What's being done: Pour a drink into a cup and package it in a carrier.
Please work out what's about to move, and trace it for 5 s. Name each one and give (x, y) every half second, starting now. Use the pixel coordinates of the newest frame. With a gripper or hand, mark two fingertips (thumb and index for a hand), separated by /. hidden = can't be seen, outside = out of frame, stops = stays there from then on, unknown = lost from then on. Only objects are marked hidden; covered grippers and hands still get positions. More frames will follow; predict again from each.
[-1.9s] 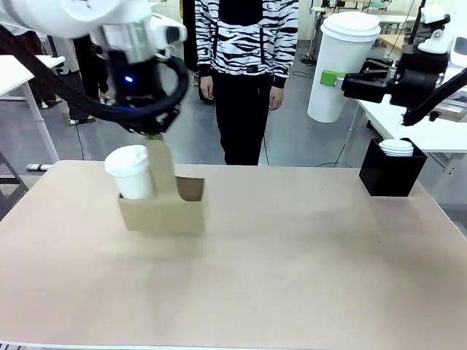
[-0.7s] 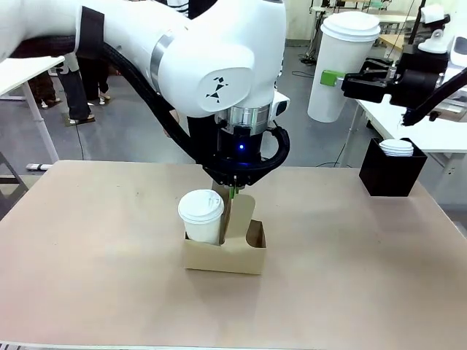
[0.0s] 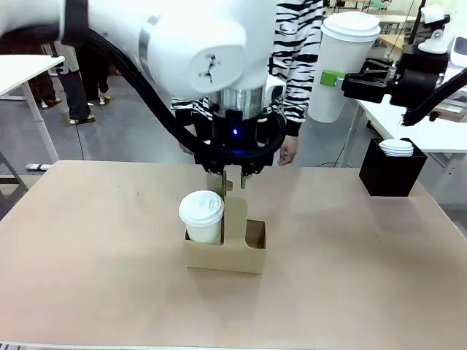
white lidded paper cup: (340, 66) (314, 87) (287, 107) (261, 127) (253, 165) (252, 187) (253, 204) (252, 214) (252, 221) stops
hand on the left: (195, 149)/(192, 155) (192, 154)/(189, 159) (189, 158)/(186, 163) (187, 163)/(182, 168) (185, 162)/(181, 167) (185, 162)/(181, 167) (183, 162)/(180, 167) (174, 162)/(170, 167) (161, 162)/(157, 167) (176, 162)/(172, 167) (188, 163)/(184, 168)
hand on the right: (282, 159)/(280, 165) (279, 160)/(279, 165) (277, 160)/(277, 166) (274, 161)/(276, 166) (275, 157)/(276, 163) (272, 158)/(275, 164) (270, 160)/(274, 166) (270, 158)/(272, 164) (268, 153)/(270, 159) (272, 159)/(275, 164) (274, 163)/(278, 168)
robot's left gripper: (248, 184)/(220, 182) (210, 144)/(169, 139) (120, 147)/(94, 131) (120, 148)/(95, 132) (81, 158)/(70, 141) (60, 180)/(61, 158) stops
robot's right gripper: (329, 64)/(321, 75) (286, 80)/(286, 91) (245, 120)/(255, 136) (245, 124)/(256, 140) (234, 164)/(248, 181) (234, 186)/(251, 202) (234, 202)/(251, 218) (232, 217)/(251, 235) (232, 218)/(254, 240) (244, 205)/(265, 228) (291, 179)/(303, 201)

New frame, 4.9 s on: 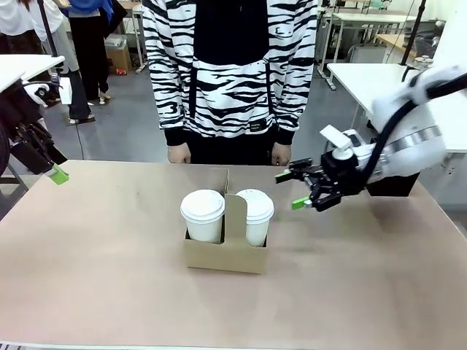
brown cardboard cup carrier: (226, 234) (226, 234) (226, 234) (226, 234) (226, 234) (227, 233) (240, 209) (285, 145) (330, 100) (373, 85) (412, 82)
white lidded paper cup: (204, 224) (204, 224) (204, 224) (204, 224) (204, 224) (205, 223) (222, 199) (279, 139) (335, 95) (385, 80) (427, 76)
white lidded paper cup: (251, 225) (251, 225) (251, 225) (251, 225) (251, 225) (252, 224) (262, 197) (293, 133) (329, 90) (366, 77) (402, 76)
hand on the left: (188, 163)/(184, 168) (188, 163)/(184, 168) (189, 163)/(185, 168) (193, 163)/(188, 168) (211, 149)/(207, 155) (231, 151)/(225, 162) (250, 163)/(244, 174) (299, 103)/(295, 111) (344, 64)/(340, 71) (391, 54)/(386, 60) (435, 55)/(432, 59)
hand on the right: (274, 163)/(278, 168) (274, 163)/(277, 168) (273, 162)/(277, 168) (276, 162)/(279, 168) (285, 162)/(288, 167) (292, 155)/(292, 161) (278, 134)/(276, 140) (263, 122)/(262, 127) outside outside outside
robot's right gripper: (278, 182)/(292, 204) (349, 177)/(348, 192) (373, 166)/(359, 174) (378, 162)/(365, 170) stops

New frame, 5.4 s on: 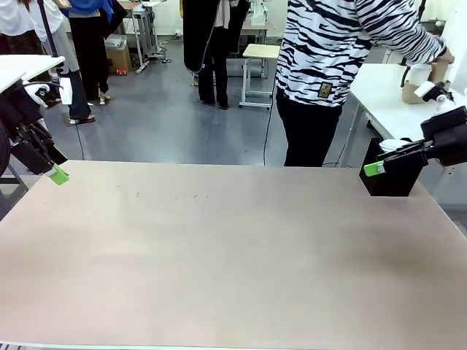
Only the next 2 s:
hand on the left: (449, 61)/(452, 63) (449, 59)/(454, 57) (406, 85)/(408, 81) (344, 130)/(339, 133) (353, 135)/(347, 138)

